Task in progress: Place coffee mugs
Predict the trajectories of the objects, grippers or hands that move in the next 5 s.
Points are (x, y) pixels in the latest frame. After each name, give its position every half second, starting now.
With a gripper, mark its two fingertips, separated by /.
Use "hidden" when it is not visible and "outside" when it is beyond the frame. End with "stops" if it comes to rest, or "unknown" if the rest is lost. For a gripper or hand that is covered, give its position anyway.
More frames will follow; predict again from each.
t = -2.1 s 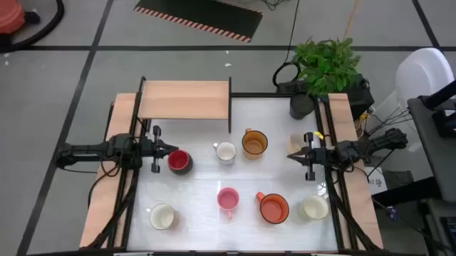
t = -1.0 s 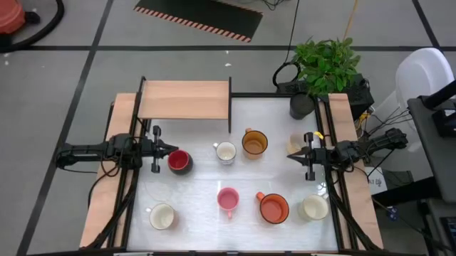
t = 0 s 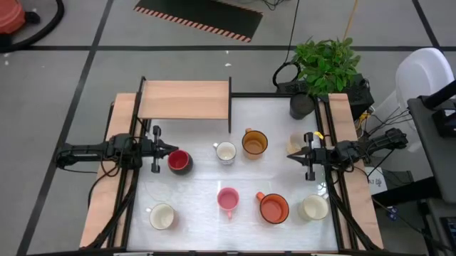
robot's right gripper: (286, 158)/(286, 158) (286, 158)/(286, 158) (286, 158)/(286, 158) (286, 158)/(286, 158) (286, 158)/(286, 158) (286, 158)/(286, 158) (286, 157)/(286, 157) (288, 156)/(288, 156) (289, 148)/(289, 148) (292, 137)/(292, 137) (294, 125)/(294, 125)

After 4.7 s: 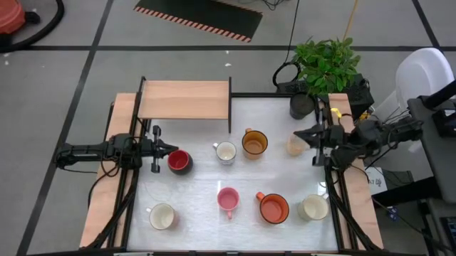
robot's left gripper: (179, 149)/(179, 149) (179, 149)/(179, 149) (179, 149)/(179, 149) (179, 149)/(179, 149) (179, 147)/(179, 148) (176, 140)/(176, 140) (185, 132)/(185, 132) (194, 126)/(195, 130) (195, 125)/(196, 131) stops
robot's right gripper: (293, 134)/(293, 134) (292, 121)/(292, 121) (281, 117)/(281, 117) (266, 127)/(266, 127) (265, 121)/(265, 121) (251, 137)/(251, 137) (250, 146)/(251, 146) (254, 153)/(256, 146) (257, 158)/(259, 149) (257, 158)/(258, 149) (255, 160)/(255, 153)

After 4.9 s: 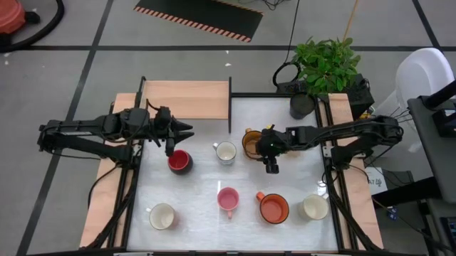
mustard yellow mug: (254, 144) (256, 144) (255, 142) (248, 139) (242, 139) (237, 150) (232, 161) (228, 170) stops
robot's left gripper: (194, 128)/(195, 134) (193, 126)/(194, 132) (193, 126)/(194, 132) (193, 125)/(195, 131) (195, 124)/(196, 132) (210, 123)/(209, 138) (222, 135)/(217, 148) (226, 151)/(218, 162) (223, 156)/(217, 164) (220, 159)/(219, 160) (220, 160)/(219, 160)
robot's right gripper: (255, 160)/(255, 152) (254, 158)/(254, 155) (252, 154)/(252, 154) (246, 151)/(246, 151) (242, 145)/(242, 145) (233, 150)/(233, 150) (234, 160)/(234, 159) (237, 173)/(237, 173) (235, 168)/(235, 168) stops

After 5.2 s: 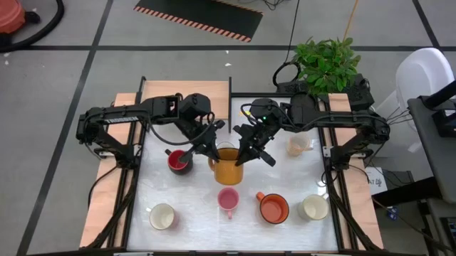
mustard yellow mug: (227, 167) (226, 161) (226, 156) (225, 148) (215, 128) (203, 105) (182, 89) (174, 77) (161, 73) (150, 77) (150, 78)
robot's left gripper: (221, 158)/(220, 158) (222, 155)/(221, 155) (222, 152)/(222, 153) (221, 145)/(221, 146) (210, 124)/(210, 124) (200, 106)/(200, 107) (181, 92)/(181, 93) (172, 81)/(172, 82) (164, 68)/(164, 69) (153, 72)/(153, 72) (155, 73)/(156, 73)
robot's right gripper: (234, 166)/(233, 165) (232, 164)/(229, 158) (226, 157)/(223, 148) (221, 125)/(220, 116) (225, 102)/(227, 94) (228, 91)/(232, 84) (229, 95)/(233, 88) (230, 96)/(233, 90) (228, 102)/(232, 95) stops

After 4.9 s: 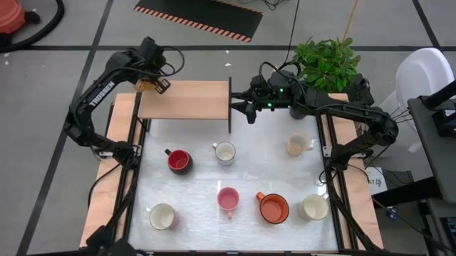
robot's left gripper: (154, 73)/(155, 73) (157, 74)/(158, 75) (157, 75)/(159, 77) (162, 77)/(162, 77) (161, 77)/(162, 78) (158, 80)/(160, 82) (158, 80)/(160, 82) (158, 79)/(161, 82) (149, 72)/(161, 82) (150, 78)/(165, 86) (165, 89)/(179, 99)
robot's right gripper: (229, 103)/(232, 96) (229, 105)/(233, 98) (229, 105)/(233, 98) (229, 105)/(233, 98) (230, 105)/(233, 98) (230, 106)/(233, 99) (230, 107)/(234, 100) (231, 109)/(235, 102) (232, 112)/(235, 104) (237, 114)/(240, 107) (238, 114)/(241, 108)

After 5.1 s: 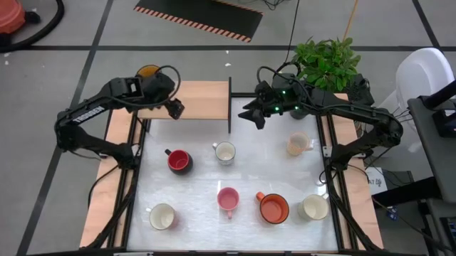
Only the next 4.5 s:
black mug with red interior: (180, 162) (180, 162) (180, 162) (180, 162) (180, 162) (180, 162) (180, 162) (182, 164) (184, 160) (187, 152)
robot's left gripper: (167, 91)/(180, 102) (175, 104)/(186, 116) (176, 120)/(187, 132) (177, 130)/(189, 139) (178, 153)/(192, 162) (181, 163)/(194, 173) (180, 164)/(189, 173) (186, 169)/(190, 174) (187, 171)/(187, 171) (180, 163)/(180, 164)
robot's right gripper: (237, 114)/(241, 108) (236, 121)/(240, 115) (238, 136)/(242, 129) (248, 156)/(251, 148) (263, 173)/(264, 163) (270, 181)/(272, 172) (274, 185)/(275, 177) (271, 182)/(273, 174) (271, 181)/(273, 173) (270, 179)/(272, 170)

